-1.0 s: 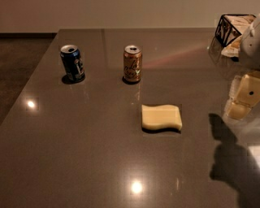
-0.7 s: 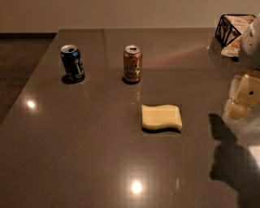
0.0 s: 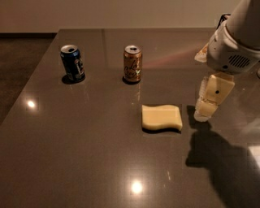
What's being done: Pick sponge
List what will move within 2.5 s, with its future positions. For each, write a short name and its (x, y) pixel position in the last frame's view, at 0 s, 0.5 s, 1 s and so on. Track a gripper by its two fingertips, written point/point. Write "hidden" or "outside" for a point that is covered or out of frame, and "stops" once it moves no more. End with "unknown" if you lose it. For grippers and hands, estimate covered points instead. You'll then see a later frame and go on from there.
robot gripper: (200, 119)/(196, 59) (181, 131)/(174, 73) (173, 140)/(163, 87) (169, 140)/(159, 98) (168, 133)/(161, 100) (168, 125)/(163, 103)

